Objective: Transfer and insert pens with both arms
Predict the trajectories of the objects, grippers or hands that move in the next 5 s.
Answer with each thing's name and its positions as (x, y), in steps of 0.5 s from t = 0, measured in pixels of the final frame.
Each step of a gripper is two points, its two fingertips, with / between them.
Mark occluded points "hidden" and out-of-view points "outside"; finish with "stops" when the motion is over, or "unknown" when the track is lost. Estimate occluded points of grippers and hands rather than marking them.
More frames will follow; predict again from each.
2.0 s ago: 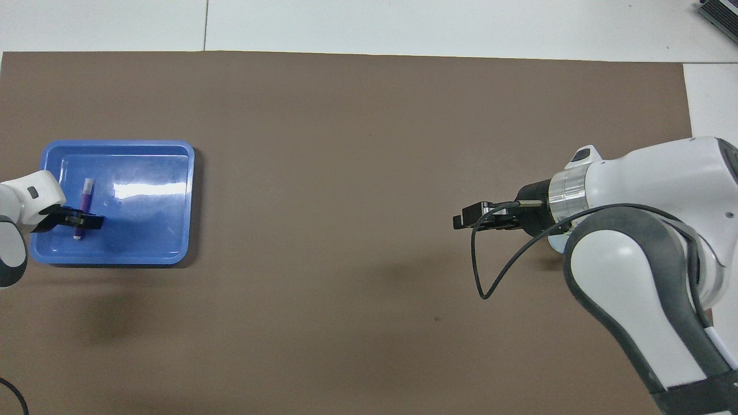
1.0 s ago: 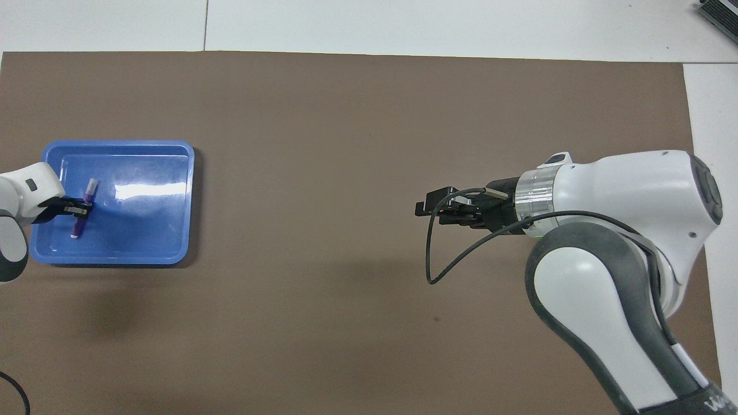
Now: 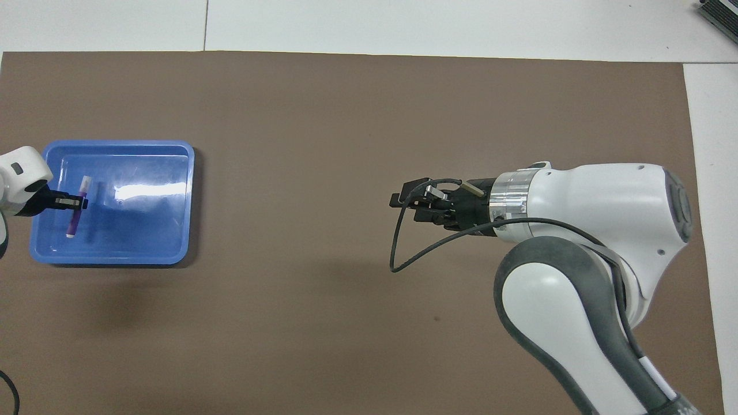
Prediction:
purple pen: (78, 206) (119, 204) (176, 195) (223, 203) (233, 224) (230, 227) (228, 230) (228, 231) (225, 231) (235, 231) (292, 232)
robot's left gripper: (85, 197)/(77, 197) (120, 191)/(114, 196) (175, 186)/(172, 194) (221, 194)/(221, 203) (234, 217)/(234, 226) (234, 221)/(234, 231) (238, 223)/(237, 233) (237, 224)/(236, 234) (236, 224)/(235, 234) (236, 217)/(234, 242) (234, 214)/(232, 245)
robot's right gripper: (415, 215)/(393, 201) (407, 212)/(386, 196) (384, 217)/(363, 199) (338, 222)/(315, 204) (286, 228)/(261, 210) (265, 234)/(238, 217) (262, 236)/(234, 220) (255, 233)/(240, 225) (254, 232)/(245, 227) (255, 231)/(246, 226) (286, 229)/(277, 225)

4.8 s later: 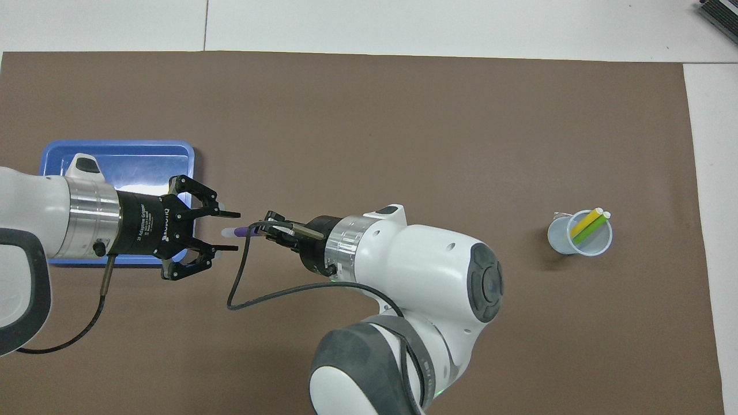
purple pen: (249, 232) (344, 233) (440, 234) (538, 237) (596, 230) (586, 226) (576, 228) stops
robot's left gripper: (234, 214)/(232, 245) (224, 213)/(220, 243) (156, 233)/(136, 251) (102, 226)/(66, 236) (87, 216)/(29, 229) (83, 204)/(24, 217) (73, 188)/(15, 201) (64, 173)/(3, 185) (95, 175)/(34, 182) (93, 176)/(31, 180) (79, 168)/(15, 171)
robot's right gripper: (267, 232)/(258, 228) (324, 228)/(314, 225) (444, 226)/(435, 227) (550, 229)/(543, 235) (617, 219)/(612, 227) (597, 215)/(592, 223) (602, 210)/(587, 233) (622, 201)/(592, 239) (641, 214)/(595, 237) (637, 214)/(586, 232) (629, 208)/(578, 223)

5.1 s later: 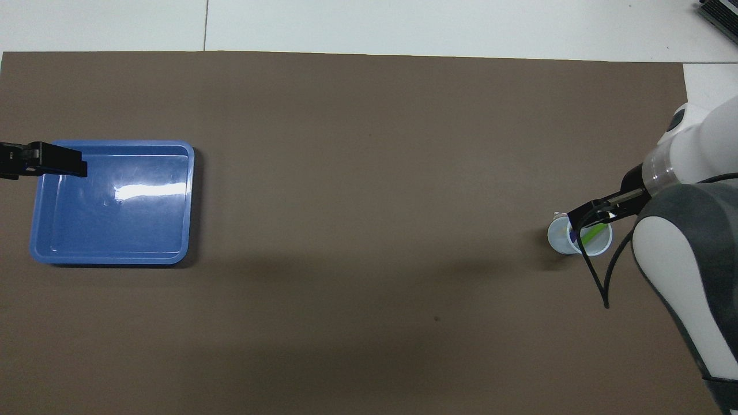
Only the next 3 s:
robot's right gripper: (629, 209)/(578, 223) (631, 211)/(579, 225) (631, 212)/(579, 225) (631, 212)/(579, 225) (634, 211)/(581, 224) (639, 204)/(585, 218) (665, 197)/(607, 210)

